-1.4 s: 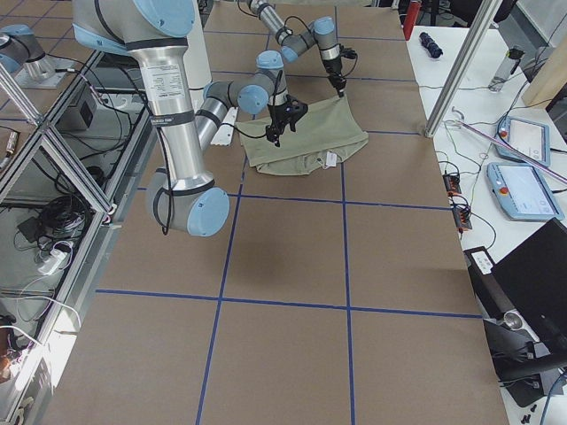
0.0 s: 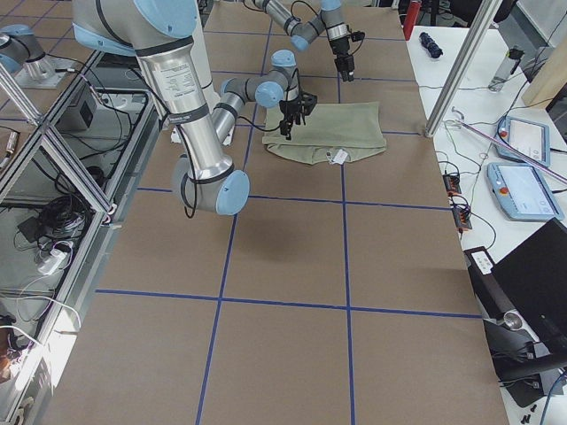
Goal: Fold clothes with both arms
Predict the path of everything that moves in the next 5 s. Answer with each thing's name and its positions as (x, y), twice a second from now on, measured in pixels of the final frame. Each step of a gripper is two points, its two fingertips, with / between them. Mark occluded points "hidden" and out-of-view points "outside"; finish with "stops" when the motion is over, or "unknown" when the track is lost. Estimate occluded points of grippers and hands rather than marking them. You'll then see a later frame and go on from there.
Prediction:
robot's right gripper: (298, 126)/(289, 140) (287, 129)/(284, 141) (278, 133)/(279, 144) (275, 134)/(278, 144) (271, 137)/(275, 146) (269, 137)/(273, 146) (269, 142)/(273, 151) (271, 162)/(276, 172) (272, 157)/(278, 167) (293, 138)/(298, 148) (306, 139)/(311, 150)

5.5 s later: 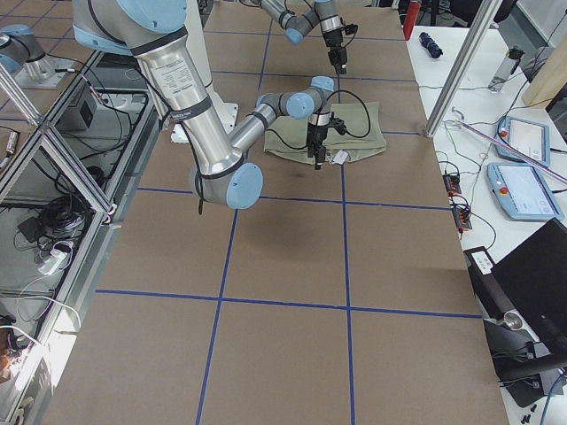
robot's right gripper: (310, 158)/(317, 169) (313, 143)/(319, 154) (334, 139)/(339, 150) (342, 146)/(347, 157) (356, 152)/(364, 164) (330, 134)/(331, 148) (302, 132)/(291, 145) (287, 142)/(273, 153) (281, 147)/(267, 157) (275, 151)/(273, 152) (274, 145)/(273, 146)

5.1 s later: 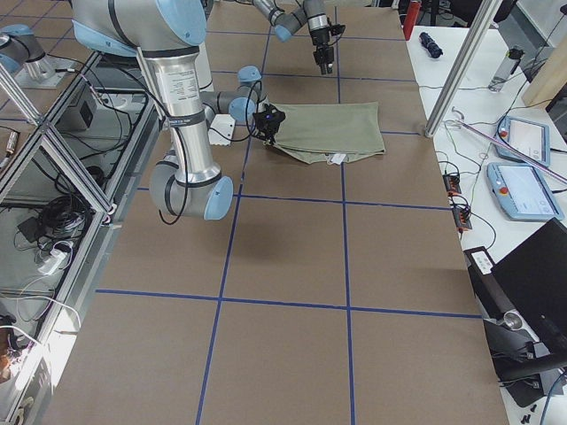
olive green shirt: (324, 132) (324, 132) (324, 132) (321, 131) (316, 131) (311, 130) (311, 130) (316, 131) (321, 133) (324, 133) (326, 134)
robot's left gripper: (324, 76)/(329, 75) (287, 89)/(293, 89) (268, 100)/(274, 102) (266, 104)/(271, 106) (272, 105)/(273, 105) (272, 93)/(273, 93) (256, 80)/(256, 80) (288, 74)/(289, 74) (328, 81)/(328, 81) (346, 92)/(346, 92) (360, 87)/(365, 88)
robot's right gripper: (273, 144)/(272, 144) (272, 142)/(272, 143) (272, 142)/(271, 143) (272, 142)/(271, 143) (272, 142)/(271, 143) (265, 139)/(265, 139) (255, 124)/(254, 125) (293, 119)/(292, 120) (326, 133)/(325, 134) (343, 149)/(342, 150) (368, 153)/(360, 166)

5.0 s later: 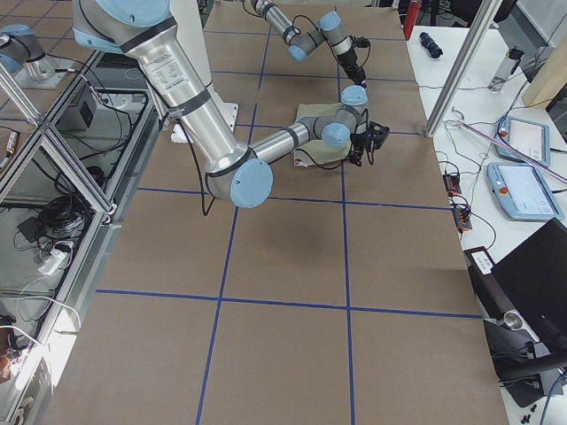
robot's left gripper: (360, 87)/(365, 89) (353, 66)/(355, 69) (350, 30)/(347, 35) outside/(341, 5) outside outside outside/(322, 1) outside stops
robot's right gripper: (367, 153)/(359, 165) (379, 173)/(372, 192) (379, 204)/(381, 228) (360, 218)/(366, 242) (347, 217)/(353, 242) (345, 219)/(350, 244) (343, 215)/(348, 240) (327, 200)/(334, 223) (320, 210)/(326, 233) (321, 223)/(326, 247) (321, 231)/(322, 258)

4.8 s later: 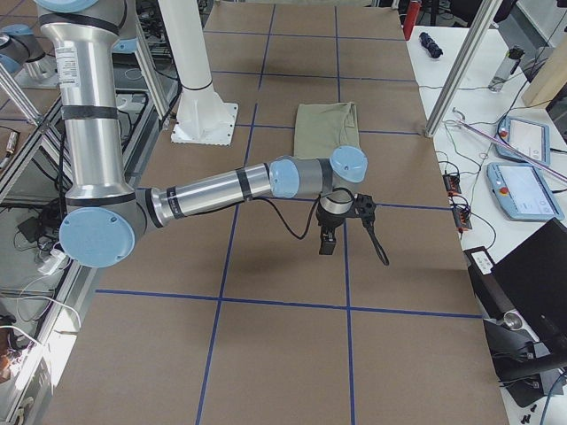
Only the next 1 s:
robot's right gripper: (321, 227)/(323, 253) (317, 244)/(315, 272) (314, 252)/(313, 281)

